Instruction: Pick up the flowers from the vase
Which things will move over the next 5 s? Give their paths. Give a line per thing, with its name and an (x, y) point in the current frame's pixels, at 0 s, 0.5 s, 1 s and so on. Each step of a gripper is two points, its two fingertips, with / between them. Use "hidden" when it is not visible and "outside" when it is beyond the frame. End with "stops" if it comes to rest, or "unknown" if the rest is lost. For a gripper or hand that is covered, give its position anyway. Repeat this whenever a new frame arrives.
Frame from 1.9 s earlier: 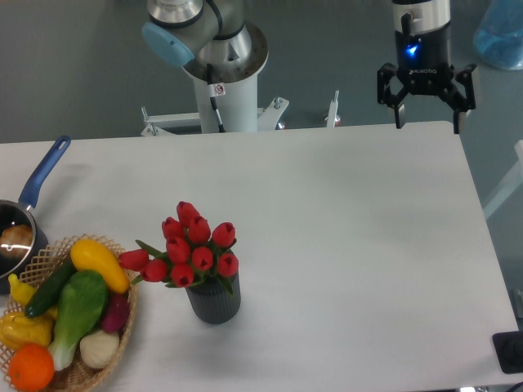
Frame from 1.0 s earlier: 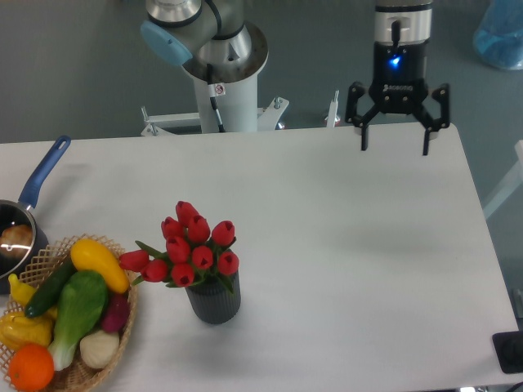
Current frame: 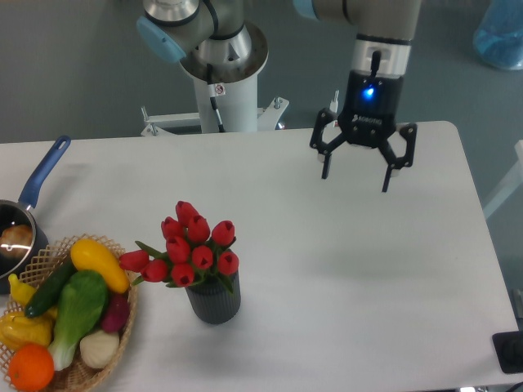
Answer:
gripper: (382, 188)/(327, 177) (344, 213)/(292, 193) (297, 243)/(253, 214) (252, 262)/(215, 228) (244, 264)/(208, 229) (241, 267)/(205, 231) (245, 276)/(209, 240) (239, 281)/(204, 244) (233, 279)/(199, 242) (223, 277)/(191, 240) (215, 274)/(183, 236)

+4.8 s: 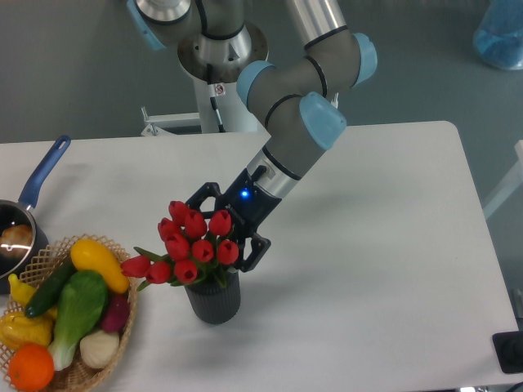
red tulip bouquet: (192, 254) (185, 251) (183, 252) (178, 254) (174, 256) (177, 256) (185, 248) (194, 232) (196, 208) (199, 185) (228, 165)
gripper: (220, 274)/(187, 236) (211, 274)/(180, 236) (211, 276)/(179, 238) (204, 277)/(172, 237) (195, 274)/(177, 253) (194, 272)/(183, 258) (202, 268)/(190, 254) (213, 253)/(198, 239) (229, 230)/(212, 215) (223, 219)/(206, 204) (212, 196)/(195, 181)

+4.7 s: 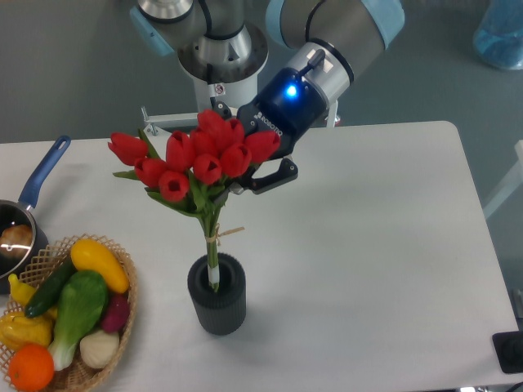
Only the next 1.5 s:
red tulip bouquet: (200, 175) (249, 158) (329, 161) (391, 177)
gripper: (215, 204)/(197, 188) (235, 184)/(217, 168) (351, 187)/(328, 174) (410, 207)/(386, 198)

